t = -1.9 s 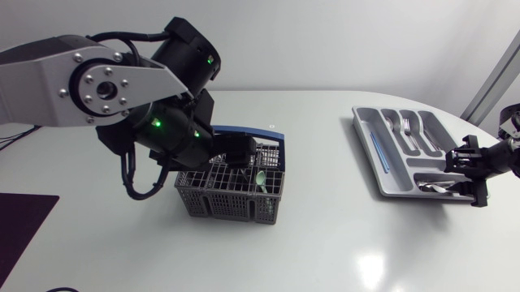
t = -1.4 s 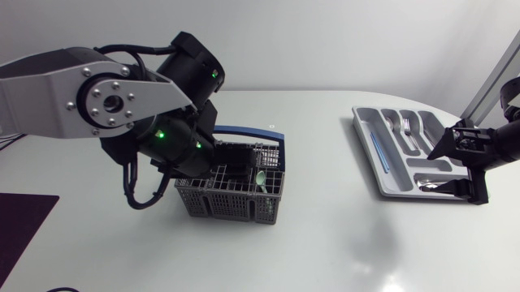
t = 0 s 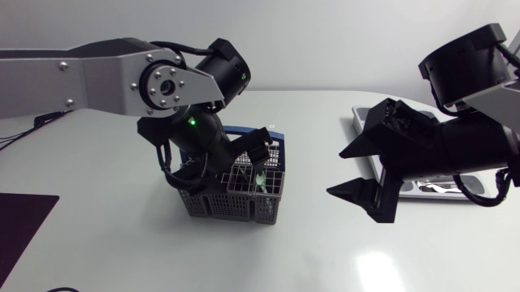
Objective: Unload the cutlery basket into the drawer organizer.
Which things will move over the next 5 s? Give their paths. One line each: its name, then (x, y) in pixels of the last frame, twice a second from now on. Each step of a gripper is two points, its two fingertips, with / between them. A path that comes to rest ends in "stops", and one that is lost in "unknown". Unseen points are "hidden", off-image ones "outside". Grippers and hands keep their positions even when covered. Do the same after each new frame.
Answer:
metal spoon: (245, 183) (245, 183) (245, 183) (243, 179) (242, 174) (240, 169) (238, 165) (239, 164) (252, 174) (265, 177) (267, 170)
robot's left gripper: (223, 197)/(261, 180) (222, 191)/(259, 174) (226, 191)/(261, 174) (229, 185)/(264, 168) (228, 186)/(262, 168) (224, 172)/(260, 151) (222, 156)/(259, 130) (213, 166)/(253, 137) (226, 177)/(264, 136) (236, 180)/(273, 137) (235, 173)/(270, 128)
robot's right gripper: (327, 196)/(341, 158) (318, 205)/(332, 167) (309, 212)/(322, 173) (306, 214)/(319, 176) (306, 217)/(319, 178) (303, 222)/(316, 183) (304, 224)/(317, 184) (302, 217)/(321, 177) (269, 217)/(290, 180) (251, 188)/(264, 170) (254, 176)/(255, 174)

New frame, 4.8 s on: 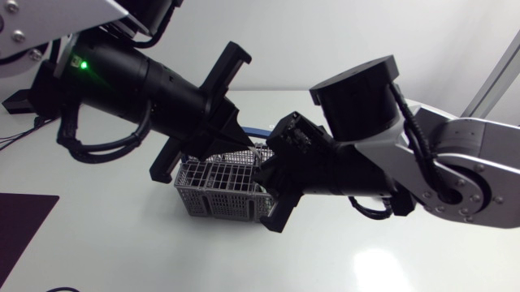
metal spoon: (265, 171) (270, 168) (295, 169) (361, 179) (414, 180) (437, 183) (443, 188) (443, 188) (443, 188) hidden (443, 188)
robot's left gripper: (234, 176)/(270, 131) (233, 170)/(267, 124) (234, 154)/(264, 104) (220, 148)/(251, 105) (209, 166)/(246, 142) (202, 172)/(240, 157) (202, 183)/(241, 174) (210, 188)/(250, 185) (226, 182)/(264, 193) (233, 176)/(268, 193) (240, 174)/(263, 189)
robot's right gripper: (252, 179)/(257, 172) (260, 171)/(260, 171) (286, 182)/(286, 181) (353, 185)/(353, 185) (408, 191)/(408, 191) (440, 182)/(440, 182) (443, 192)/(442, 183) (431, 193)/(429, 164) (395, 220)/(392, 187) (355, 208)/(364, 176) (346, 214)/(357, 183)

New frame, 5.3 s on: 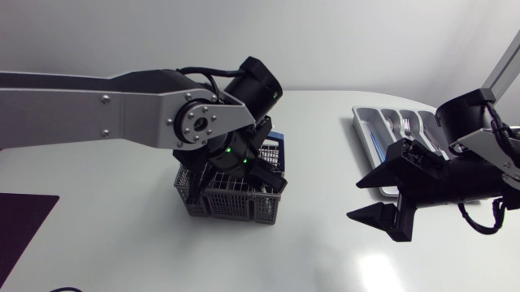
light green spoon: (264, 190) (264, 190) (264, 190) (264, 189) (263, 182) (261, 173) (257, 163) (256, 159) (277, 177) (300, 194) (307, 198)
robot's left gripper: (245, 174)/(259, 183) (252, 178)/(257, 181) (258, 180)/(259, 181) (257, 173)/(259, 174) (255, 165)/(256, 166) (253, 154)/(254, 155) (247, 149)/(248, 150) (242, 142)/(244, 143) (269, 158)/(271, 159) (288, 181)/(290, 181) (292, 186)/(294, 186)
robot's right gripper: (346, 219)/(356, 188) (346, 220)/(356, 189) (347, 225)/(357, 192) (349, 228)/(359, 195) (350, 230)/(361, 195) (350, 231)/(360, 195) (348, 233)/(358, 196) (345, 234)/(356, 195) (331, 234)/(344, 192) (301, 220)/(317, 181) (296, 202)/(304, 184)

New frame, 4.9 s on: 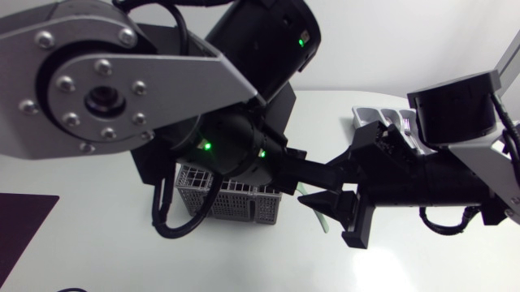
light green spoon: (306, 199) (310, 195) (318, 207) (375, 192) (420, 179) (443, 177) (445, 183) (447, 187) stops
robot's left gripper: (291, 184)/(293, 185) (294, 186)/(296, 186) (288, 151)/(290, 151) (237, 112)/(239, 112) (200, 124)/(202, 124) (183, 137)/(184, 137) (152, 146)/(191, 146) (130, 150)/(169, 152) (114, 164)/(154, 168) (107, 174)/(147, 179) (105, 182)/(144, 188)
robot's right gripper: (297, 203)/(307, 180) (297, 197)/(298, 195) (304, 209)/(304, 208) (360, 195)/(360, 195) (408, 183)/(408, 183) (433, 182)/(433, 182) (441, 191)/(443, 170) (431, 156)/(452, 132) (429, 119)/(475, 97) (418, 120)/(473, 103) (425, 132)/(484, 126)

